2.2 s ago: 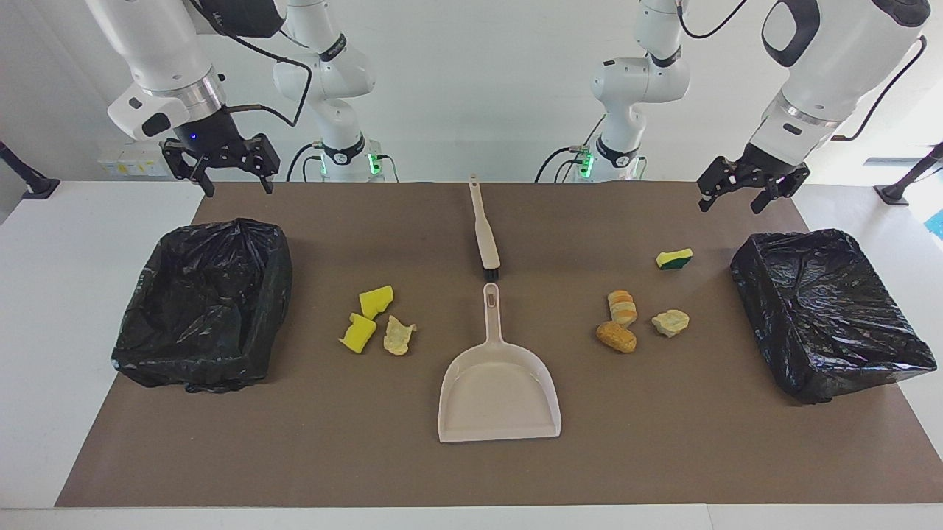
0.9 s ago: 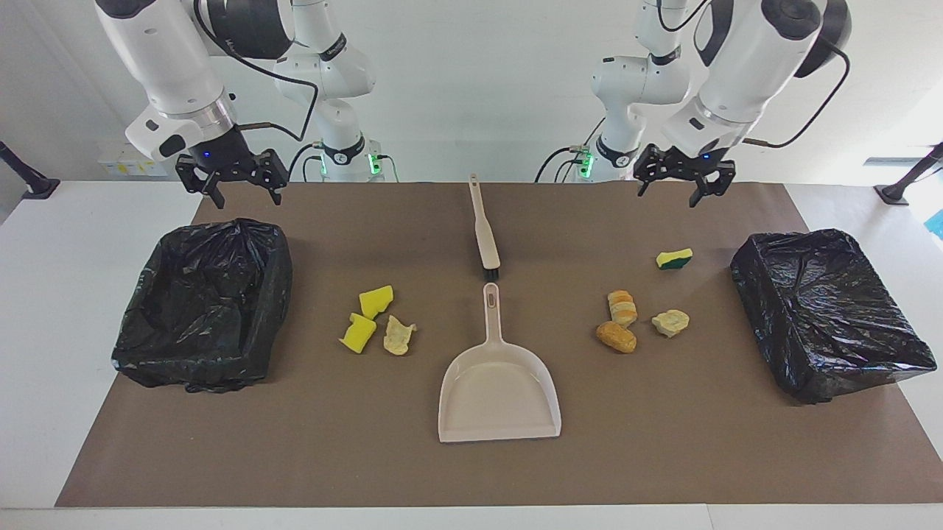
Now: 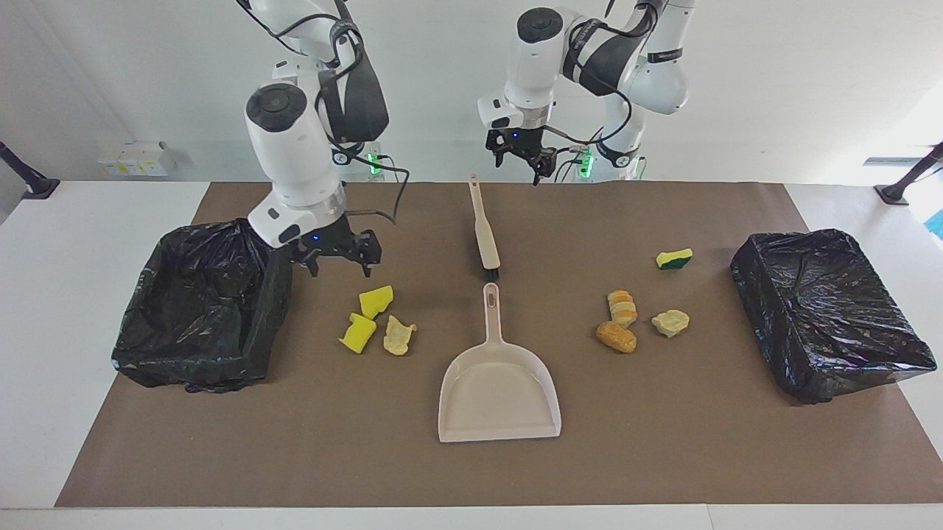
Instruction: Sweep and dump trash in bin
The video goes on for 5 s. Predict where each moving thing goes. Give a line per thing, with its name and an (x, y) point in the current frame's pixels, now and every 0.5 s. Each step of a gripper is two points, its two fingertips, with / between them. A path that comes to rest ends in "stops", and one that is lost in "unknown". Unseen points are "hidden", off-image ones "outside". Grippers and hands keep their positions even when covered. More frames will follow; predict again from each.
beige dustpan: (498, 386) (498, 386) (498, 386) (496, 386) (484, 387) (472, 389) (462, 386) (469, 351) (476, 315) (486, 300) (500, 302)
beige hand brush: (485, 236) (485, 236) (485, 236) hidden hidden hidden (479, 237) (543, 249) (607, 261) (661, 262) (705, 253)
robot's left gripper: (499, 167)/(534, 183) (461, 173)/(495, 183) (449, 190)/(482, 195) (451, 195)/(484, 197) (453, 197)/(483, 199) (463, 201)/(472, 201) (470, 199)/(480, 200) (518, 207)/(529, 206) (588, 211)/(599, 210) (666, 220)/(677, 219) (686, 201)/(697, 199)
robot's right gripper: (317, 273)/(365, 273) (412, 304)/(458, 307) (465, 300)/(508, 302) (476, 312)/(518, 309) (478, 318)/(502, 315) (473, 323)/(487, 321) (426, 312)/(441, 307) (377, 298)/(389, 288) (376, 292)/(382, 280) (423, 280)/(427, 267) (434, 288)/(437, 276)

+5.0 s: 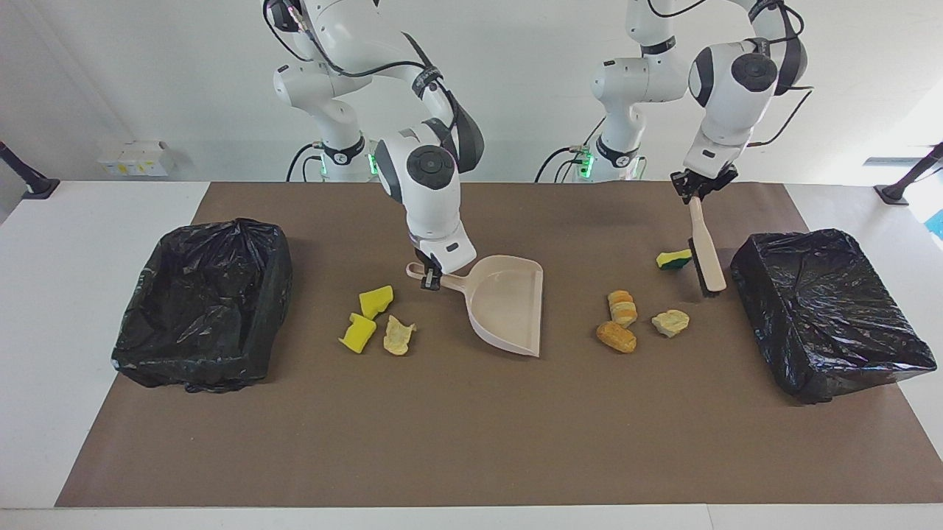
beige hand brush: (706, 253) (692, 250) (670, 278) (663, 290) (677, 311) (660, 328) (599, 319) (546, 300) (578, 289) (649, 285) (647, 283)
yellow and green sponge piece: (673, 259) (676, 262) (654, 277) (641, 290) (642, 298) (644, 300) (641, 303) (639, 305) (639, 305) (639, 305) (625, 304)
striped orange bread piece: (622, 306) (622, 306) (622, 306) (620, 307) (619, 308) (618, 308) (604, 300) (596, 296) stops
brown bread roll: (616, 337) (616, 337) (616, 337) (615, 338) (614, 339) (607, 336) (569, 313) (520, 287) (497, 275) stops
pale yellow rounded scrap: (670, 322) (670, 322) (664, 332) (659, 347) (662, 346) (641, 346) (582, 334) (522, 315) (499, 307) stops
robot's left gripper: (686, 202)/(697, 200) (675, 201)/(685, 199) (649, 236)/(659, 235) (637, 244)/(647, 243) (663, 257)/(674, 256) (660, 284)/(672, 285) (604, 272)/(616, 274) (531, 246)/(541, 249) (554, 232)/(564, 234) (645, 233)/(655, 234) (642, 235)/(653, 235)

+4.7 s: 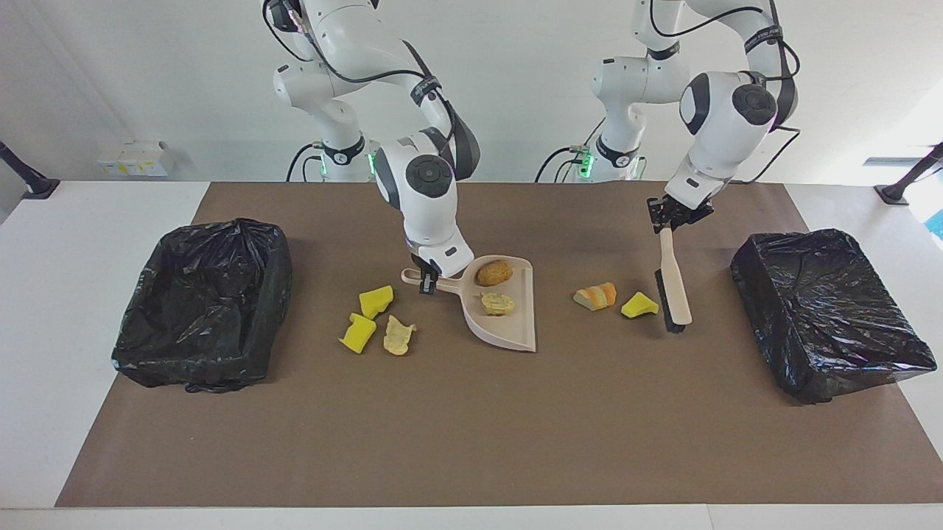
beige dustpan: (494, 300) (494, 300) (494, 300) (491, 302) (491, 302) (488, 305) (481, 309) (425, 312) (320, 302) (218, 275) (153, 258)
beige hand brush: (672, 284) (633, 283) (564, 281) (501, 273) (528, 282) (548, 287) (552, 284) (554, 261) (513, 231) (504, 227) (502, 225)
yellow and green sponge piece: (639, 305) (617, 303) (550, 301) (485, 305) (505, 308) (514, 326) (506, 334) (445, 337) (329, 325) (219, 299) (164, 279)
striped orange bread piece: (595, 296) (590, 295) (533, 289) (489, 289) (493, 293) (491, 297) (485, 303) (431, 303) (327, 292) (226, 269) (165, 254)
brown bread roll: (494, 272) (494, 272) (494, 272) (478, 275) (484, 275) (482, 280) (478, 283) (428, 280) (330, 267) (234, 244) (172, 230)
pale yellow rounded scrap: (497, 303) (497, 303) (497, 303) (476, 313) (479, 314) (474, 315) (465, 321) (404, 320) (292, 306) (188, 278) (125, 264)
robot's left gripper: (657, 232)/(668, 232) (616, 235)/(627, 234) (546, 239)/(556, 239) (487, 228)/(497, 229) (513, 235)/(523, 235) (531, 240)/(541, 239) (535, 235)/(546, 235) (538, 213)/(549, 213) (500, 189)/(510, 188) (491, 190)/(501, 190) (486, 188)/(521, 186)
robot's right gripper: (430, 292)/(431, 280) (430, 292)/(431, 280) (430, 292)/(431, 280) (426, 293)/(428, 281) (426, 293)/(428, 281) (423, 295)/(425, 282) (412, 295)/(416, 283) (355, 288)/(362, 276) (246, 268)/(256, 255) (147, 242)/(159, 231) (62, 226)/(73, 215)

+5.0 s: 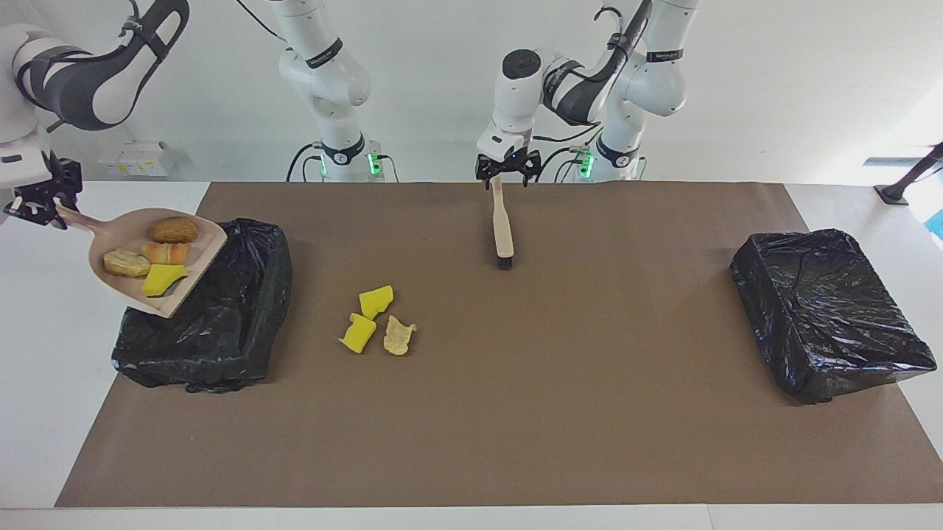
beige dustpan: (153, 258) (134, 267) (131, 266) (115, 258) (153, 262) (271, 294) (384, 333) (482, 360) (527, 364) stops
yellow and green sponge piece: (164, 278) (166, 289) (211, 297) stops
striped orange bread piece: (165, 253) (162, 263) (212, 265) (203, 268) hidden (202, 269) stops
brown bread roll: (172, 230) (171, 241) (202, 246) (201, 251) hidden (200, 253) stops
pale yellow rounded scrap: (125, 264) (129, 273) (190, 282) (184, 297) hidden (181, 308) stops
robot's left gripper: (486, 188)/(520, 186) (528, 200)/(568, 202) (603, 224)/(647, 232) (680, 244)/(725, 248) (715, 212)/(762, 213) (721, 194)/(769, 193) (724, 198)/(775, 199) stops
robot's right gripper: (64, 226)/(75, 214) (36, 240)/(46, 228) (32, 245)/(38, 231) (10, 232)/(18, 218) (43, 202)/(58, 191) (202, 225)/(219, 218) (360, 259)/(376, 256) (473, 289)/(488, 288) (516, 299)/(530, 298) (508, 303)/(525, 303) (470, 293)/(512, 294)

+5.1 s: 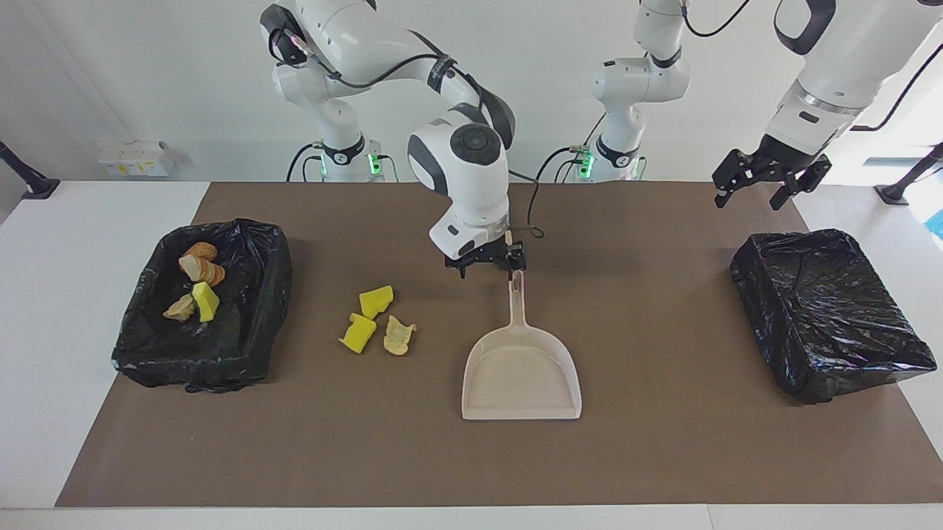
beige hand brush: (502, 225) (502, 225) (502, 225) (502, 225) (502, 225) (498, 227) (448, 244) (381, 267) (335, 288) (335, 297) (372, 291)
yellow sponge piece: (376, 300) (376, 300) (376, 300) (376, 300) (376, 300) (376, 300) (376, 300) (376, 300) (376, 300) (377, 299) (398, 294)
yellow sponge piece: (358, 333) (358, 333) (358, 333) (358, 333) (358, 333) (358, 333) (358, 333) (358, 333) (358, 333) (365, 331) (391, 327)
robot's left gripper: (722, 204)/(773, 205) (722, 205)/(773, 206) (709, 212)/(760, 214) (661, 231)/(711, 237) (623, 262)/(671, 270) (568, 287)/(611, 298) (525, 284)/(565, 293) (502, 287)/(542, 296) (497, 290)/(528, 297) (507, 295)/(521, 298) (556, 307)/(569, 313)
robot's right gripper: (465, 275)/(508, 277) (470, 203)/(510, 204) (475, 186)/(510, 185) (479, 188)/(513, 185) (484, 192)/(506, 190) (491, 193)/(500, 193) (463, 189)/(473, 190) (388, 218)/(399, 220) (309, 244)/(320, 245) (328, 253)/(339, 253) (369, 245)/(380, 245)

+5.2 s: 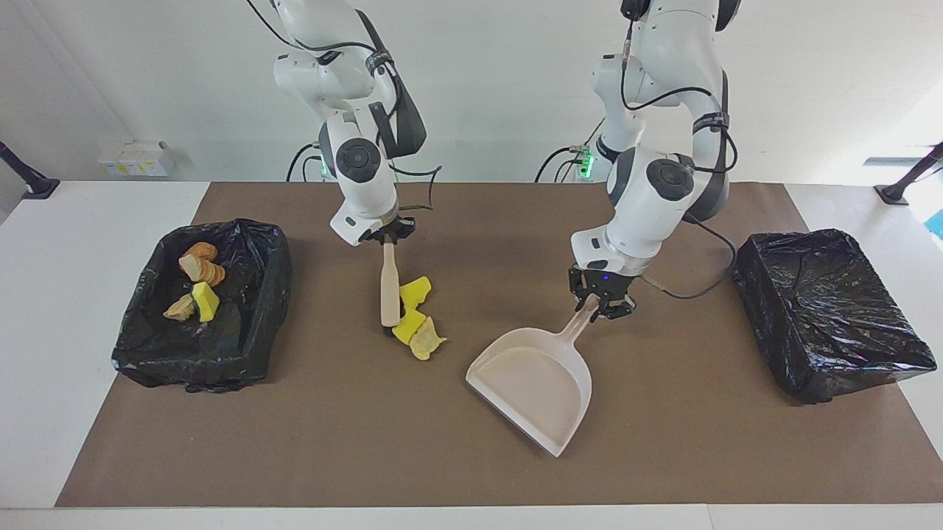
beige dustpan: (536, 380) (551, 344) (530, 311) (519, 309) (508, 308) (500, 306) (510, 314) (505, 313) (497, 309) (498, 308) (516, 309)
beige hand brush: (389, 287) (388, 295) (365, 310) (407, 299) (457, 283) (479, 267) (440, 291) (447, 311) (461, 302) (459, 283) (448, 262)
yellow sponge piece: (414, 292) (418, 296) (419, 296) (430, 293) (474, 282) (505, 273) (483, 290) (478, 288) (475, 284) (486, 283) (500, 283)
yellow sponge piece: (408, 325) (410, 332) (383, 343) (422, 329) (475, 312) (500, 314) (508, 321) (504, 319) (500, 313) (513, 309) (532, 311)
pale yellow jagged scrap: (426, 340) (433, 343) (428, 343) (443, 343) (464, 344) (457, 340) (458, 340) (467, 334) (480, 324) (494, 318) (513, 322)
robot's left gripper: (581, 311)/(593, 320) (623, 304)/(630, 317) (603, 288)/(605, 300) (587, 279)/(592, 292) (575, 276)/(580, 288) (568, 279)/(572, 291) (581, 283)/(587, 295) (572, 280)/(578, 293) (554, 275)/(559, 286) (566, 288)/(569, 300) (601, 289)/(605, 302)
robot's right gripper: (384, 242)/(394, 242) (388, 246)/(400, 247) (361, 261)/(372, 262) (400, 253)/(411, 252) (457, 236)/(466, 236) (480, 220)/(490, 219) (417, 243)/(428, 241) (412, 277)/(423, 274) (451, 254)/(461, 251) (442, 237)/(453, 234) (441, 211)/(452, 210)

